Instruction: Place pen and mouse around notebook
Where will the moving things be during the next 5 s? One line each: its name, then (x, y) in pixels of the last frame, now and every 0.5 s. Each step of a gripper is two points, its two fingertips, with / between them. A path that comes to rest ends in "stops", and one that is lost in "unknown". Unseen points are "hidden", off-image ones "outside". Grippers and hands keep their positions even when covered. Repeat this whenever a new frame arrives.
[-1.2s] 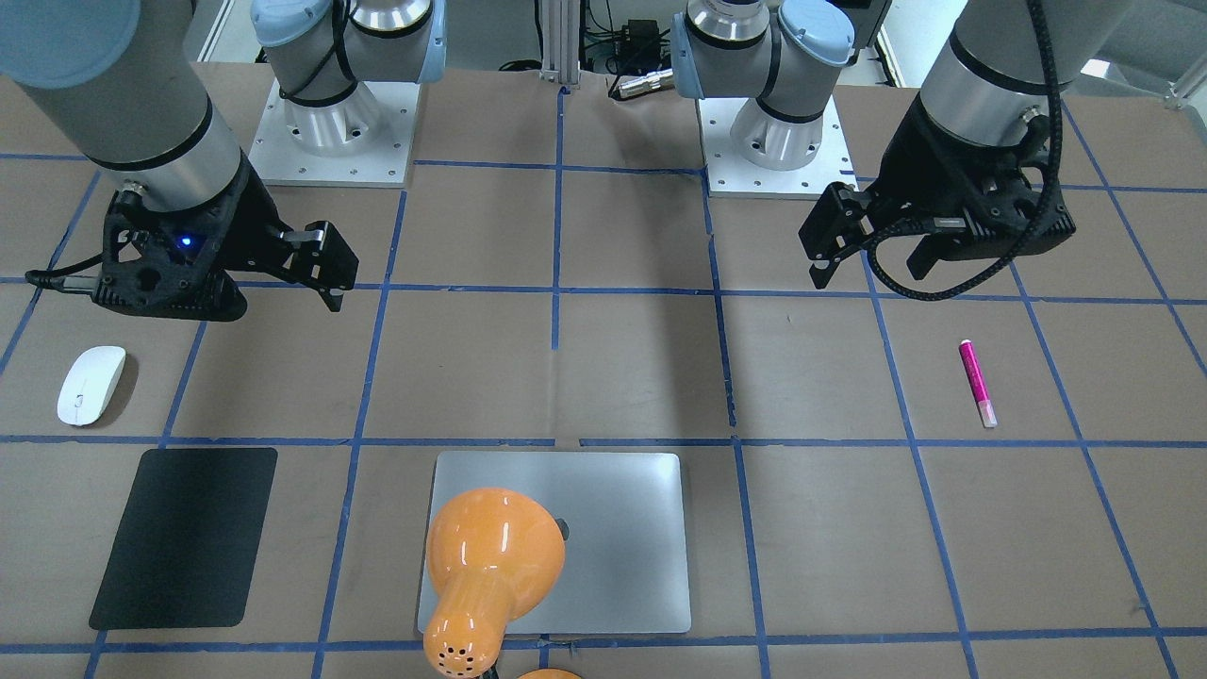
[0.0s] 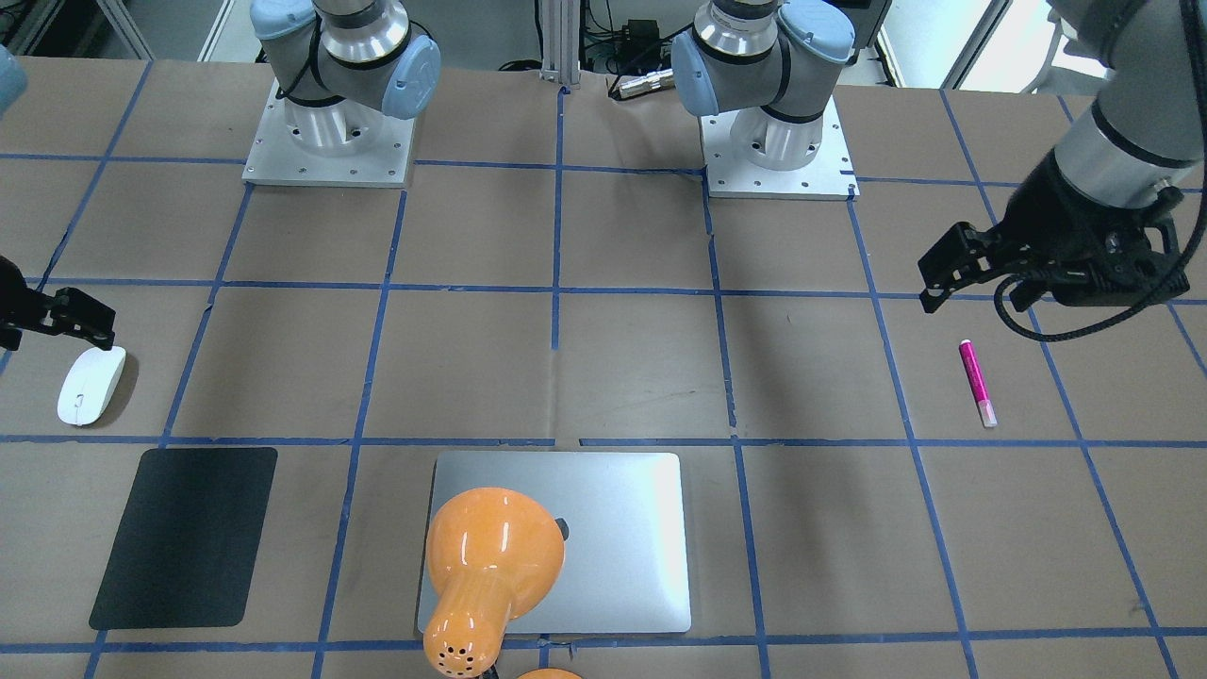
white computer mouse: (91, 385) (91, 385) (90, 386) (78, 394) (67, 403) (61, 414) (107, 450) (154, 485) (196, 517) stops
pink pen: (977, 383) (977, 383) (976, 383) (969, 382) (961, 382) (943, 381) (823, 381) (703, 381) (591, 379) (551, 356) (551, 356)
robot's left gripper: (1009, 306)/(926, 307) (1028, 370)/(959, 364) (1008, 392)/(948, 386) (997, 397)/(950, 392) (978, 397)/(967, 396) (950, 397)/(940, 400) (833, 441)/(825, 448) (728, 441)/(722, 451) (603, 379)/(600, 390) (565, 358)/(563, 369) (567, 345)/(557, 386)
robot's right gripper: (109, 343)/(23, 343) (99, 359)/(25, 360) (117, 379)/(46, 383) (123, 386)/(57, 392) (113, 388)/(68, 392) (96, 422)/(45, 425) (202, 502)/(154, 503) (226, 519)/(177, 520) (234, 521)/(160, 523) (235, 504)/(153, 509) (283, 434)/(192, 439)

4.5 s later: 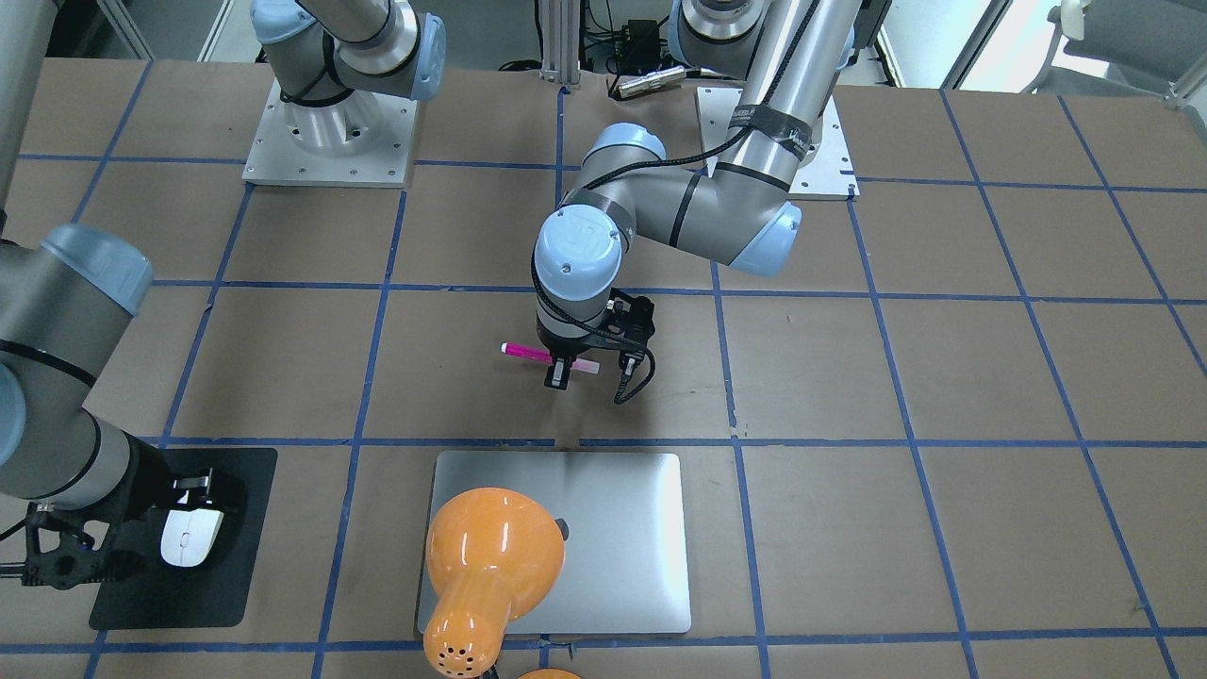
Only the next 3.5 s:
robot's left gripper: (565, 358)/(563, 369) (567, 345)/(557, 386) (610, 323)/(570, 378) (718, 288)/(641, 314) (825, 274)/(737, 278) (852, 271)/(763, 275) stops
robot's right gripper: (235, 504)/(153, 509) (283, 434)/(192, 439) (302, 321)/(203, 324) (342, 289)/(243, 288) (348, 285)/(249, 283) (341, 288)/(242, 286) stops

